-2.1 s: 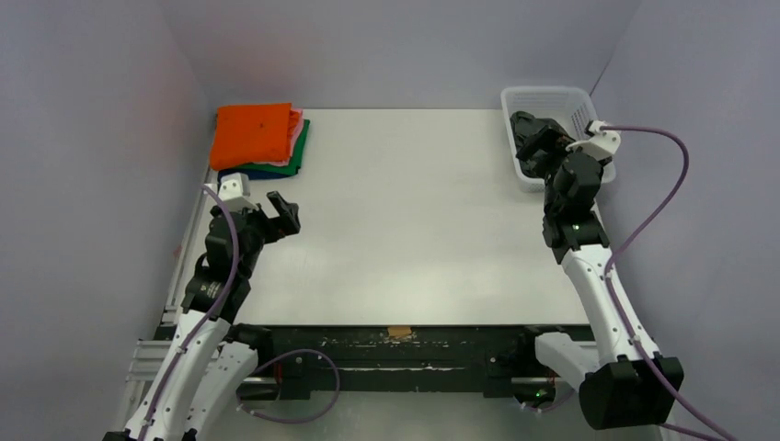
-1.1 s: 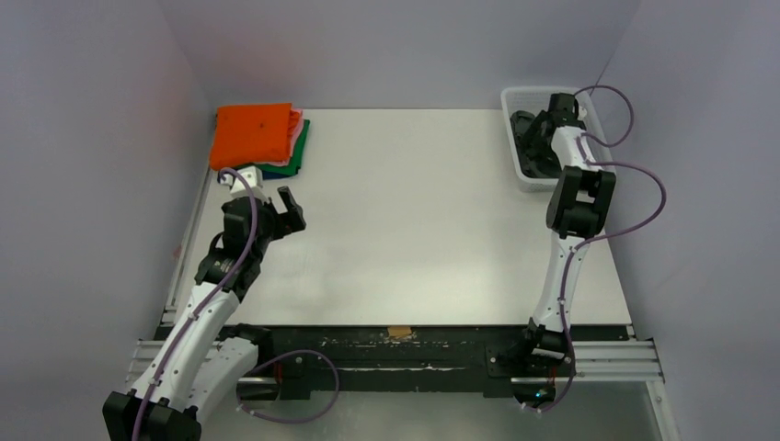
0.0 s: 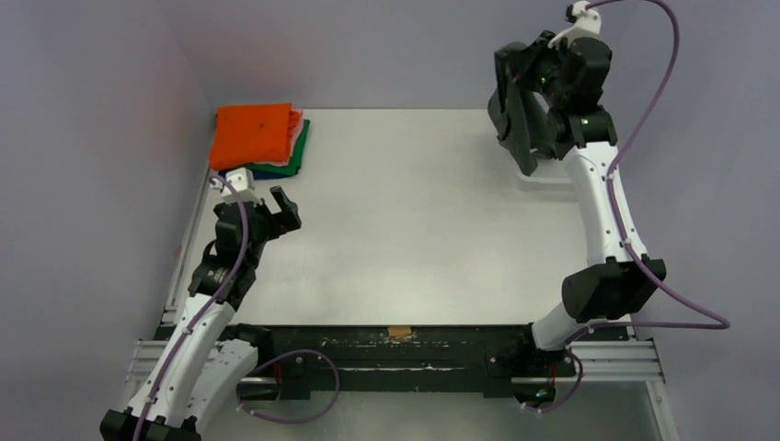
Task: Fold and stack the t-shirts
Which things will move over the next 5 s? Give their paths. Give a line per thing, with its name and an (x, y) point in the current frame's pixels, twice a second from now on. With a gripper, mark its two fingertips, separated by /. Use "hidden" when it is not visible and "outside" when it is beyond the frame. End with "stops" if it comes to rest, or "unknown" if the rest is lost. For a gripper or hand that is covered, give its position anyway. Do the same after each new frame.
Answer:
dark grey t-shirt: (522, 110) (404, 136) (396, 176) (409, 212) (409, 212) (409, 212) (396, 207) (375, 206) (370, 226) (383, 252) (386, 250)
robot's left gripper: (258, 215)/(292, 204) (252, 224)/(286, 210) (259, 234)/(292, 219) (297, 235)/(326, 223) (344, 212)/(359, 203) (370, 207)/(370, 207) (358, 176)/(358, 176) (321, 126)/(321, 126) (321, 76)/(321, 76) (314, 156)/(347, 152) (343, 263)/(373, 257)
robot's right gripper: (512, 56)/(512, 56) (415, 53)/(415, 53) (450, 172)/(464, 173) (421, 169)/(448, 166) (374, 218)/(391, 212) (398, 206)/(398, 206) (406, 179)/(406, 179) (453, 127)/(453, 127) (430, 62)/(430, 62) (412, 143)/(439, 144) (381, 164)/(406, 160)

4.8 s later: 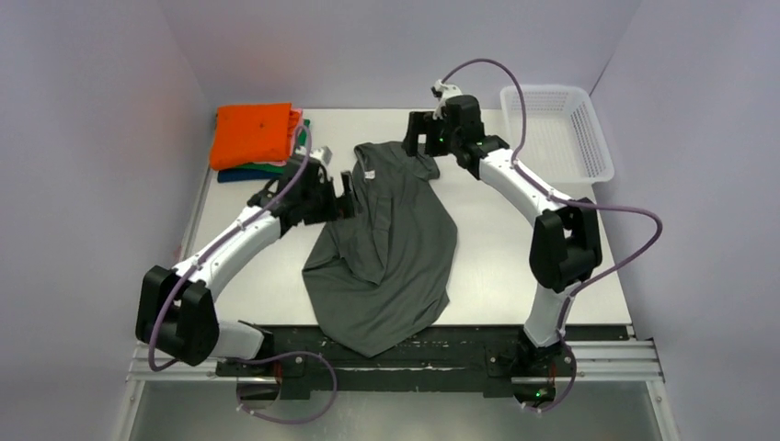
dark grey t-shirt: (383, 252) (393, 245) (404, 239) (411, 234) (411, 234) (411, 234) (413, 234) (429, 238) stops
robot's left gripper: (333, 217)/(363, 211) (348, 262)/(376, 251) (379, 194)/(404, 183) (343, 203)/(371, 194) (295, 236)/(316, 221) (299, 229)/(317, 215) (300, 229)/(318, 215) (317, 231)/(335, 219) (339, 243)/(355, 237) (351, 236)/(351, 236) (339, 240)/(339, 240)
robot's right gripper: (402, 146)/(429, 144) (380, 190)/(402, 190) (440, 209)/(461, 221) (434, 203)/(461, 209) (364, 230)/(382, 225) (374, 226)/(387, 223) (382, 225)/(382, 225) (412, 228)/(412, 228) (410, 240)/(420, 238) (416, 233)/(429, 231) (412, 241)/(423, 239)

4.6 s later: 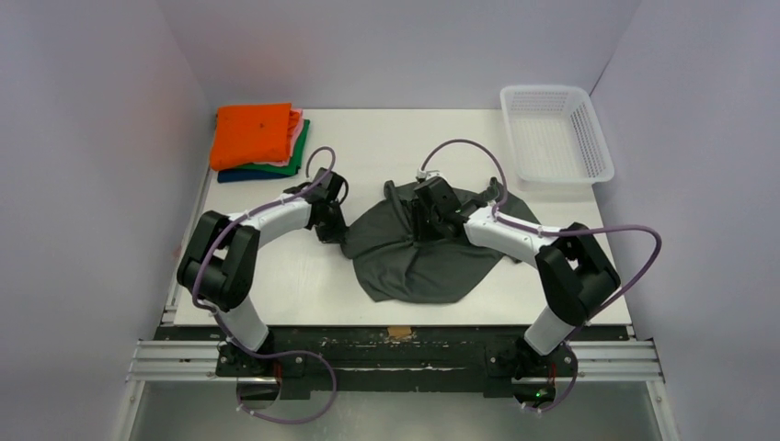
dark grey t-shirt: (434, 240) (433, 240) (431, 240) (431, 240) (429, 239) (414, 219) (400, 174) (397, 199) (387, 241) (386, 253) (387, 251)
robot's left gripper: (344, 240)/(344, 240) (339, 240)/(339, 240) (339, 241)/(339, 241) (338, 240)/(338, 240) (327, 238)/(327, 238) (308, 199)/(308, 199) (236, 140)/(236, 140) (167, 145)/(167, 145) (277, 150)/(280, 149) (275, 174)/(308, 163) (304, 213)/(335, 203)
robot's right gripper: (414, 234)/(427, 232) (410, 240)/(422, 238) (399, 232)/(415, 228) (414, 229)/(415, 229) (428, 227)/(428, 227) (459, 165)/(459, 165) (556, 95)/(556, 95) (593, 103)/(593, 103) (475, 116)/(479, 116) (436, 155)/(465, 152) (423, 195)/(449, 197)

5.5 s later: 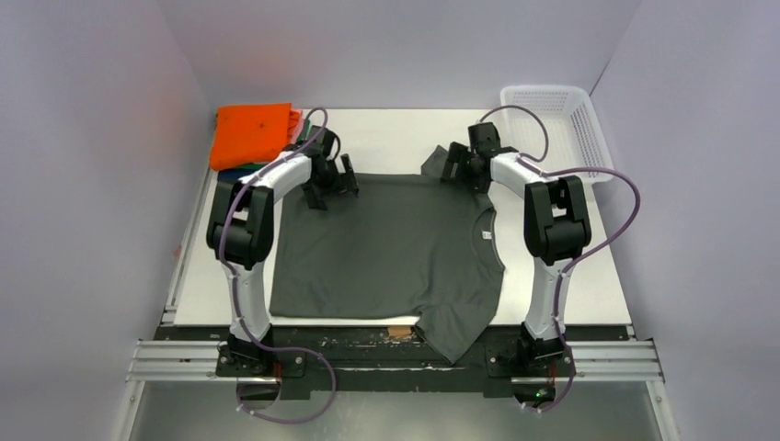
dark grey t-shirt: (389, 250) (398, 234) (406, 219) (412, 207) stops
robot's left gripper: (328, 207)/(356, 195) (352, 178)/(377, 163) (364, 157)/(383, 138) (343, 155)/(368, 139) (290, 265)/(317, 251) (294, 268)/(307, 258) (295, 261)/(307, 251) (291, 260)/(305, 247) (302, 258)/(302, 257) (301, 261)/(301, 261) (300, 270)/(300, 270)
robot's right gripper: (443, 179)/(467, 188) (450, 151)/(471, 163) (457, 141)/(477, 154) (453, 140)/(478, 150) (450, 171)/(477, 178) (454, 173)/(481, 181) (456, 172)/(482, 181) (456, 173)/(482, 181) (457, 173)/(485, 182) (452, 203)/(480, 209) (452, 290)/(472, 289)

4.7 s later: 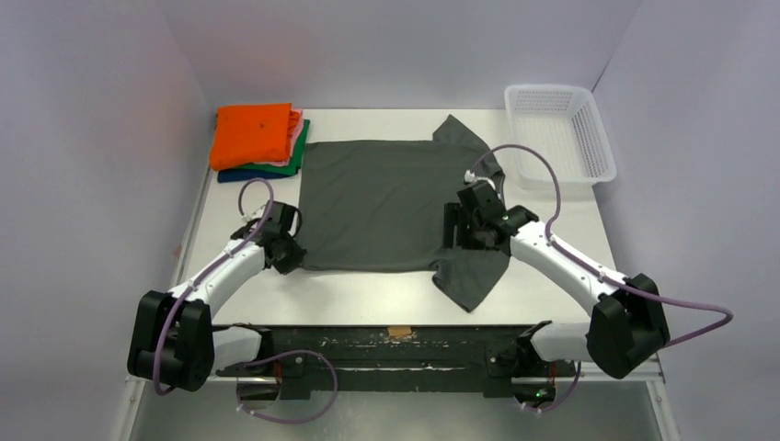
robot's left gripper: (300, 264)/(300, 264) (300, 270)/(300, 270) (299, 273)/(299, 273) (299, 283)/(299, 283) (304, 253)/(304, 253) (300, 233)/(300, 233) (296, 222)/(302, 216) (292, 213)/(319, 191) (313, 236)/(341, 218) (310, 235)/(337, 217) (320, 234)/(346, 217)
robot's right gripper: (446, 241)/(472, 243) (450, 294)/(469, 293) (460, 301)/(461, 301) (472, 314)/(472, 314) (464, 247)/(464, 247) (464, 209)/(464, 209) (458, 192)/(464, 191) (448, 189)/(478, 190) (422, 199)/(450, 201) (429, 184)/(459, 185) (421, 223)/(450, 224)

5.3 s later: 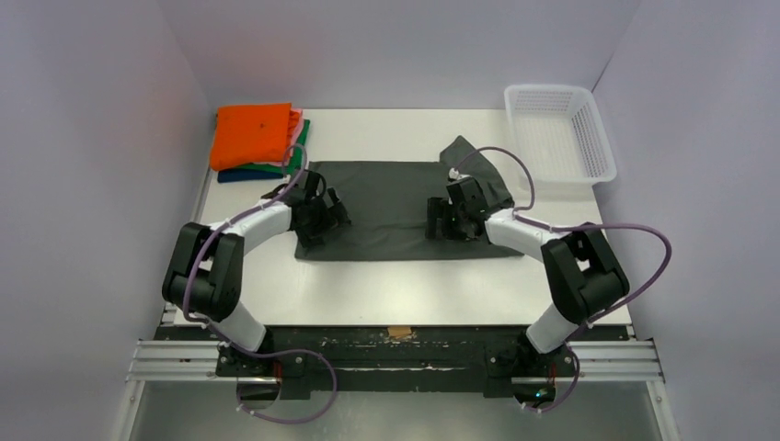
dark grey t-shirt: (411, 208) (423, 239) (424, 252) (423, 255) stops
robot's left gripper: (324, 243)/(351, 226) (335, 277)/(363, 262) (330, 288)/(358, 269) (312, 254)/(343, 237) (303, 205)/(324, 192) (314, 205)/(327, 197) (327, 203)/(327, 203) (327, 205)/(327, 205) (327, 205)/(327, 205) (326, 204)/(326, 204) (326, 221)/(326, 221)
robot's right gripper: (427, 234)/(455, 235) (442, 267)/(471, 268) (445, 280)/(475, 283) (444, 218)/(476, 226) (443, 209)/(473, 218) (445, 208)/(475, 217) (449, 206)/(479, 215) (454, 164)/(481, 173) (464, 170)/(483, 176) (480, 185)/(480, 185) (491, 197)/(491, 197)

